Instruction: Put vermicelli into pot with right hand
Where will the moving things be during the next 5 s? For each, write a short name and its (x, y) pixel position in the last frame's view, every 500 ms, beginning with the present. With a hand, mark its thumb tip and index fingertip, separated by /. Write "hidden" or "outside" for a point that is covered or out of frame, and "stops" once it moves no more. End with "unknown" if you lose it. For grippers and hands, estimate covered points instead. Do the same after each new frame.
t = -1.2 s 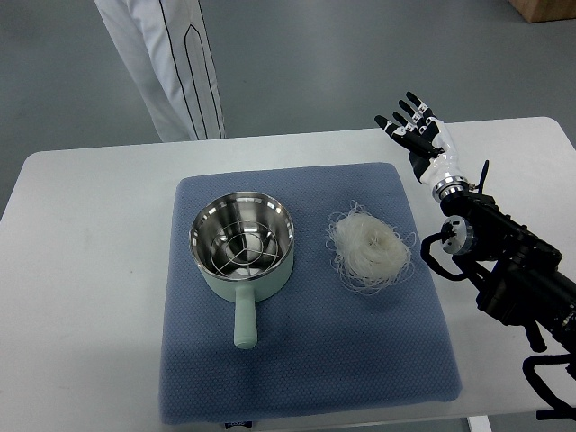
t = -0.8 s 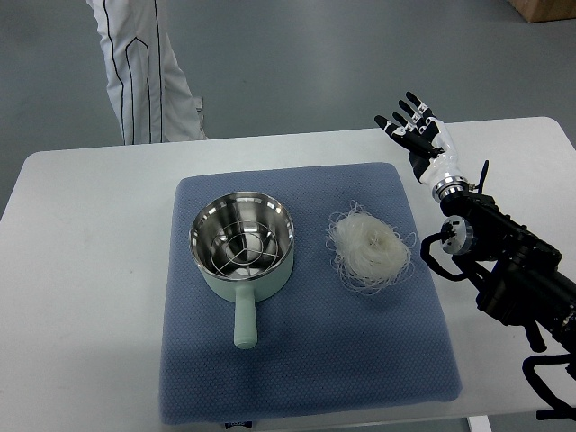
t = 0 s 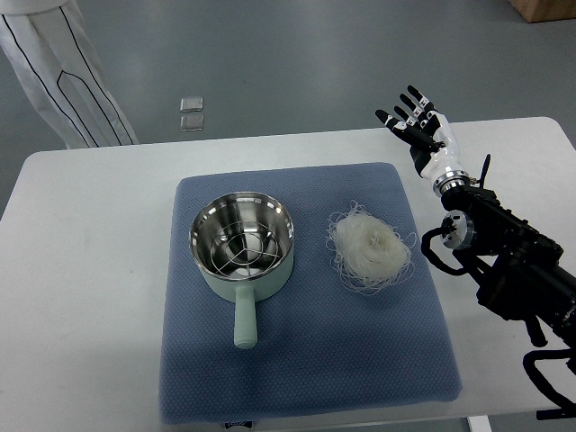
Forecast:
white vermicelli bundle: (370, 248) (370, 248) (370, 248) (370, 248) (370, 248) (370, 248) (370, 248) (370, 249) (371, 250) (368, 229) (365, 204)
five-fingered robot hand: (377, 112)/(409, 87) (392, 107)/(425, 81) (369, 109)/(400, 67) (377, 167)/(375, 122) (385, 225)/(350, 177) (389, 263)/(337, 213) (387, 274)/(339, 223) (384, 275)/(345, 231) (384, 261)/(355, 236) (377, 233)/(356, 203) (365, 202)/(356, 162)

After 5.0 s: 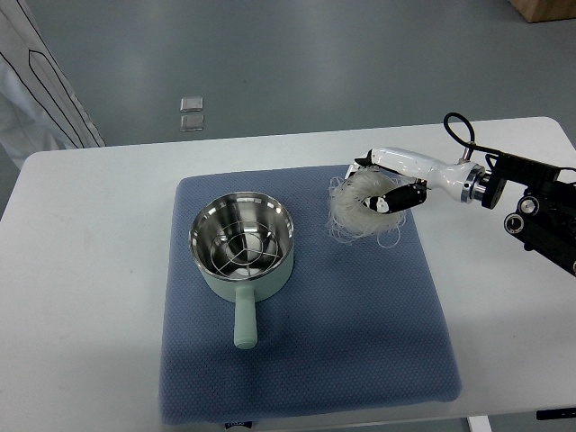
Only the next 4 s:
white vermicelli bundle: (365, 203) (312, 166) (260, 191) (243, 222) stops
five-fingered robot hand: (364, 202)/(356, 162) (312, 163)/(302, 117) (259, 186)/(249, 139) (245, 218)/(233, 169) (241, 234)/(210, 177) (254, 190)/(234, 123) (293, 140)/(296, 78) (347, 121)/(371, 82) (364, 123)/(392, 95)

